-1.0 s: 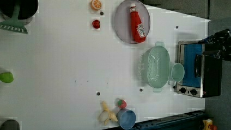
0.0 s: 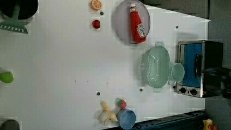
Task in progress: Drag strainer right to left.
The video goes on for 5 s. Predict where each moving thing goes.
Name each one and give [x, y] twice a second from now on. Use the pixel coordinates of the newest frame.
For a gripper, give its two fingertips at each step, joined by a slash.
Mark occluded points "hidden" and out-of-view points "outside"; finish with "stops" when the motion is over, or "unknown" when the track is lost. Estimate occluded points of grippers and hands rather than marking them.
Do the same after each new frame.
green oval strainer: [156, 67] [156, 67] [156, 67] [153, 66] [151, 66] [145, 67] [135, 66] [124, 68] [120, 66] [110, 67] [99, 69]
black robot gripper: [201, 71]/[206, 87] [158, 73]/[164, 87] [149, 58]/[152, 72] [146, 59]/[147, 75] [142, 61]/[143, 78] [132, 62]/[133, 78] [125, 60]/[125, 77] [111, 62]/[113, 79] [107, 59]/[108, 78] [97, 59]/[97, 78] [84, 61]/[84, 80]

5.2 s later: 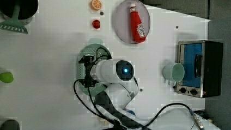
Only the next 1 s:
green oval strainer: [95, 70] [92, 69] [90, 68]
black robot gripper: [79, 62]/[79, 81] [76, 63]/[77, 81] [74, 65]/[77, 84]

